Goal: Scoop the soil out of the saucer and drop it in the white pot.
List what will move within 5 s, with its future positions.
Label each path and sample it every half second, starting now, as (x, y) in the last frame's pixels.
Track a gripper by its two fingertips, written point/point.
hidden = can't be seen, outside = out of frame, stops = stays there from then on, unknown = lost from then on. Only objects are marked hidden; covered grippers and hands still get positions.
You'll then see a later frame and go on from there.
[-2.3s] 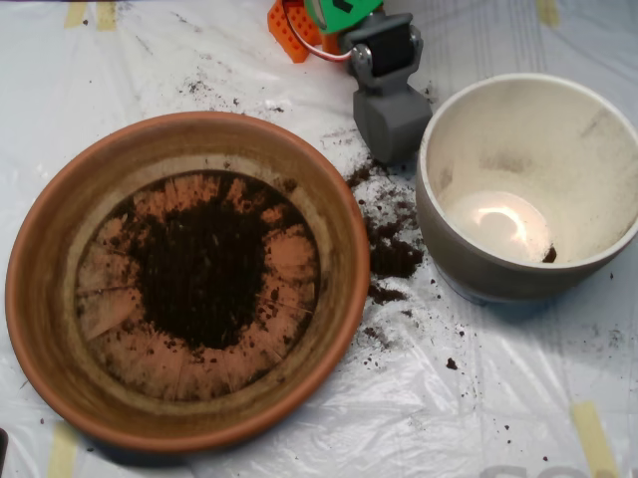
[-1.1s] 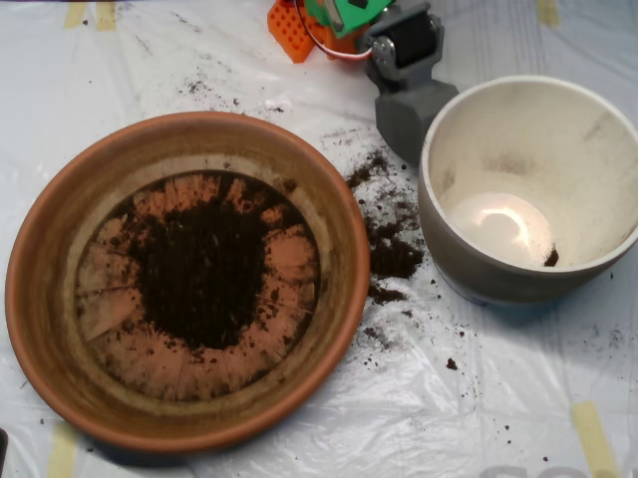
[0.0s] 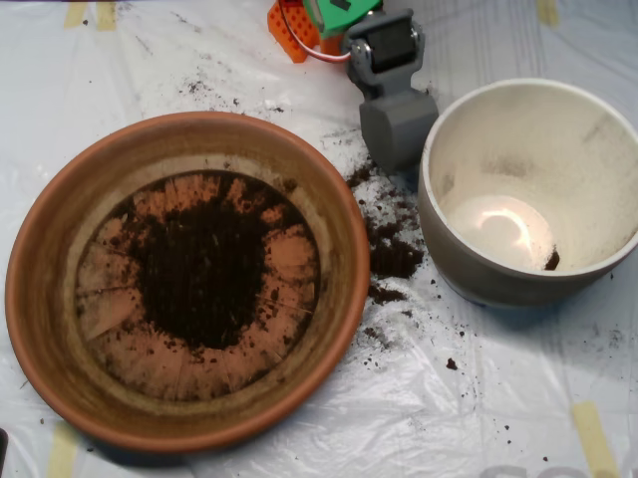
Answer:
gripper: (411, 164)/(411, 164) (400, 167)/(400, 167) (377, 171)/(378, 172) (339, 146)/(339, 140) (301, 161)/(298, 172) (247, 177)/(218, 206) (194, 203)/(138, 250) (182, 226)/(113, 300) (196, 243)/(151, 308) (183, 247)/(180, 252) (216, 237)/(215, 239)

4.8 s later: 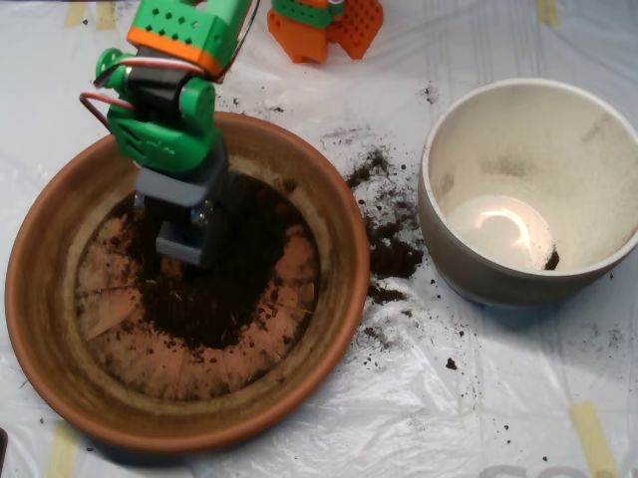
gripper: (205, 244)/(204, 245) (223, 230)/(223, 231) (318, 202)/(318, 203) (490, 173)/(491, 173) (547, 152)/(612, 170) (530, 134)/(624, 159) (493, 142)/(568, 179) (510, 126)/(601, 155) (377, 153)/(381, 199) (281, 211)/(242, 283) (252, 217)/(206, 298)

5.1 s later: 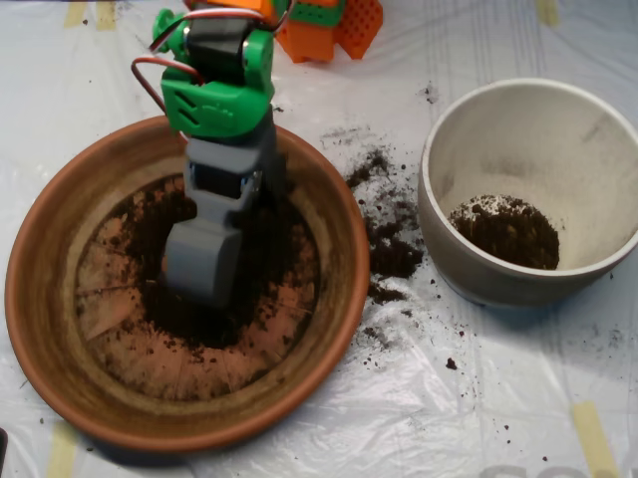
gripper: (248, 218)/(201, 299) (250, 211)/(205, 302) (238, 237)/(193, 335) (234, 254)/(224, 277) (244, 243)/(244, 244) (260, 219)/(260, 219) (319, 184)/(319, 184) (515, 144)/(516, 145) (546, 146)/(609, 165) (531, 132)/outside (527, 118)/outside

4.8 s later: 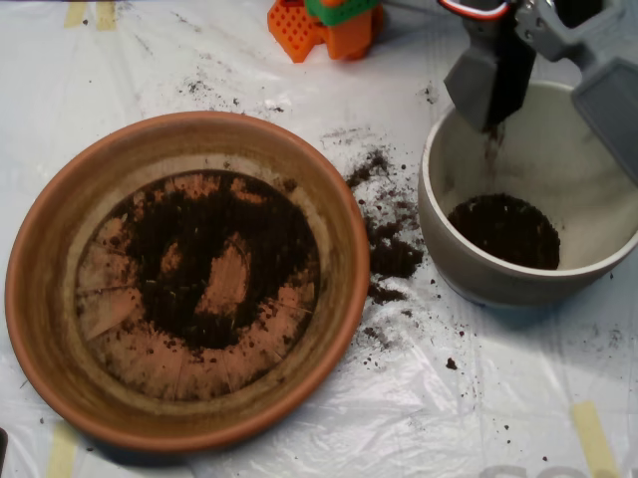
gripper: (532, 123)/outside (475, 122)/(551, 162) (298, 165)/(270, 221) (234, 197)/(187, 272) (221, 208)/(173, 289) (207, 225)/(150, 314) (209, 246)/(172, 321) (206, 249)/(196, 268) (226, 234)/(226, 235) (276, 197)/(276, 198) (424, 133)/(424, 133)

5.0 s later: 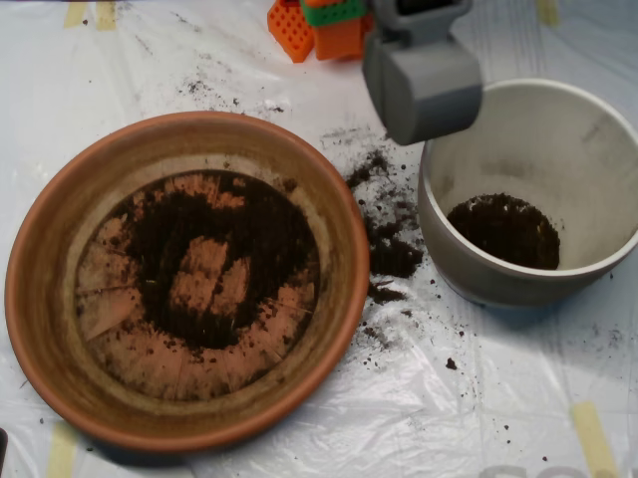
gripper: (424, 133)/(424, 133) (553, 155)/(587, 165) (542, 137)/outside (467, 128)/(541, 170) (271, 154)/(233, 213) (211, 196)/(151, 259) (177, 200)/(121, 249) (167, 230)/(117, 279) (164, 232)/(159, 236) (205, 218)/(204, 220) (250, 200)/(250, 201)

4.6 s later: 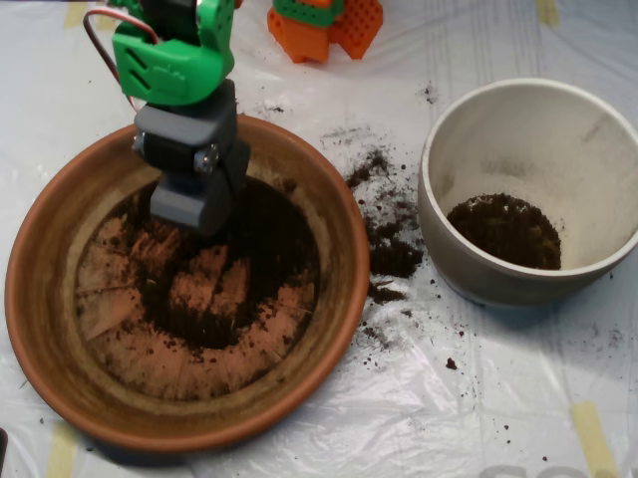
gripper: (204, 216)/(203, 218) (284, 189)/(284, 190) (454, 140)/(456, 140) (555, 149)/(578, 155) (539, 142)/outside (397, 163)/(432, 215) (269, 187)/(257, 254) (272, 194)/(287, 262) (266, 211)/(292, 279) (274, 242)/(302, 298) (284, 233)/(284, 234)

